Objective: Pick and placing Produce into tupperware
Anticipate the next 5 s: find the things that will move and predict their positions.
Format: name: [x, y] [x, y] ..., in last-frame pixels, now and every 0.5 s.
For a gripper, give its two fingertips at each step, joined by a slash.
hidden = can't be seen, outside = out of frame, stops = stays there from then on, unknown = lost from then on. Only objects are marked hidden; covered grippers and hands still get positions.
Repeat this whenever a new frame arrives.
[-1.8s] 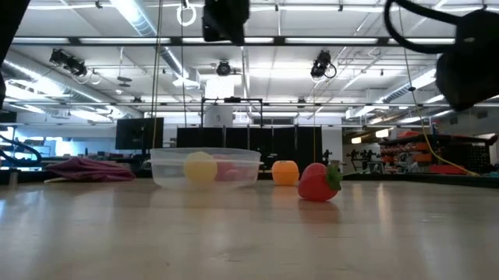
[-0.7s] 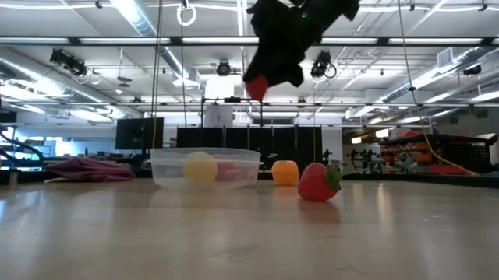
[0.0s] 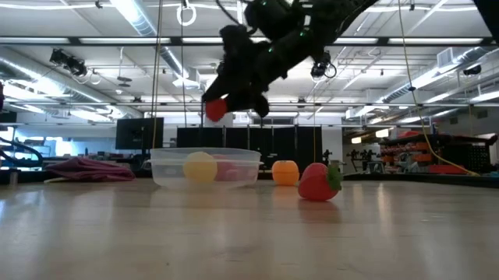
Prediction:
red toy strawberry: [216, 109] [222, 162] [225, 171] [226, 172] [226, 172] [226, 172] [227, 172] [228, 171] [228, 171] [232, 172] [234, 173]
robot's left gripper: outside outside outside [198, 15]/[200, 11] [200, 73]/[197, 73] [200, 121]/[193, 119] [204, 143]/[195, 141] [219, 160]/[208, 160] [221, 162]/[211, 160] [215, 177]/[206, 175] [213, 177]/[206, 175]
robot's right gripper: [204, 98]/[211, 110] [207, 149]/[216, 157] [209, 144]/[222, 156] [247, 91]/[254, 109] outside/[319, 12] outside outside outside stops

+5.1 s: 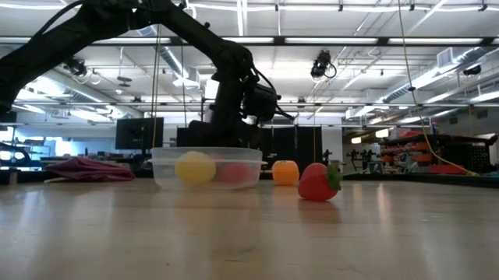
robot's left gripper: [212, 176]/[205, 175] [227, 148]/[223, 148] [221, 142]/[214, 142] [195, 163]/[180, 162] [210, 166]/[195, 168] [225, 169]/[209, 172] [230, 172]/[216, 175] [219, 171]/[208, 174] [225, 173]/[215, 176] [226, 174]/[217, 176] [228, 175]/[220, 177]

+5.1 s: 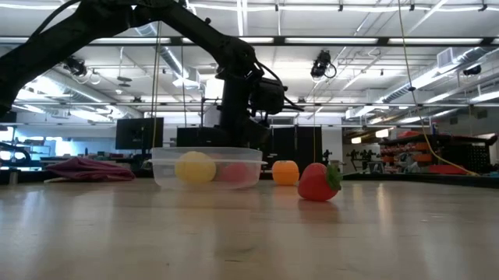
tan toy potato: hidden hidden hidden [234, 131] [221, 154] [211, 169] stops
yellow toy lemon: [195, 167] [195, 167] [195, 167] [195, 167] [192, 167] [177, 166] stops
robot's left gripper: [229, 175]/[220, 177] [239, 163]/[232, 165] [234, 132]/[226, 132] [239, 128]/[229, 126] [221, 158]/[210, 158] [215, 172]/[202, 173] [200, 149]/[186, 150] [255, 89]/[252, 89] [251, 55]/[258, 55] [282, 39]/[293, 35] [282, 30]/[297, 22]

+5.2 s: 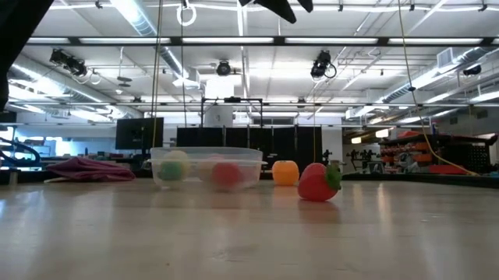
orange toy bell pepper: [285, 173] [285, 173] [285, 173] [285, 173] [285, 173] [285, 173] [285, 173] [285, 173] [285, 167] [278, 130] [252, 128]
robot's left gripper: [294, 23]/[310, 12] [291, 34]/[308, 24] [285, 56]/[298, 47] [278, 107]/[290, 102] [280, 151]/[291, 151] [281, 151]/[293, 150] [279, 165]/[291, 165] [281, 174]/[294, 174] [281, 172]/[292, 172] [275, 132]/[285, 128] [248, 127]/[256, 125]
robot's right gripper: outside outside outside outside outside/[363, 1] outside/[370, 10] outside/[372, 12] stops

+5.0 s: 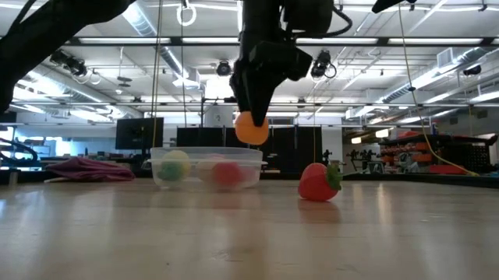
red toy strawberry: [226, 174] [217, 173] stops
orange toy bell pepper: [252, 128] [231, 159] [227, 167] stops
tan toy potato: [212, 170] [190, 173] stops
robot's left gripper: [248, 127]/[256, 125] [219, 164]/[226, 170] [220, 146]/[228, 150] [237, 92]/[256, 81] outside outside outside stops
robot's right gripper: outside/[373, 13] [379, 1]/[376, 16] [378, 1]/[376, 16] [376, 1]/[376, 17] outside/[361, 11] [365, 68]/[359, 87] [305, 141]/[314, 145] [311, 159]/[323, 163] [312, 177]/[324, 178] [316, 191]/[328, 189] [311, 189]/[319, 188]

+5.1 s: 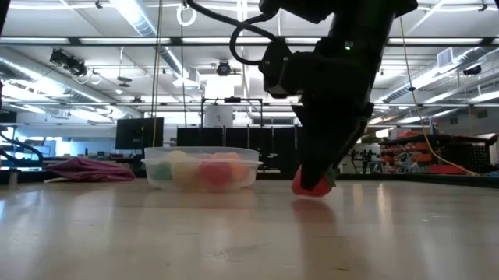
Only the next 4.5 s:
red toy strawberry: [313, 179] [285, 168] [257, 157] [229, 145] [235, 146] [240, 147] [244, 146] stops
robot's right gripper: [309, 186]/[316, 184] [261, 80]/[266, 91] [234, 77]/[240, 87] [222, 145]/[231, 149] [222, 149]/[233, 154] [214, 141]/[224, 145] [221, 137]/[229, 139] [243, 64]/[246, 72] outside outside

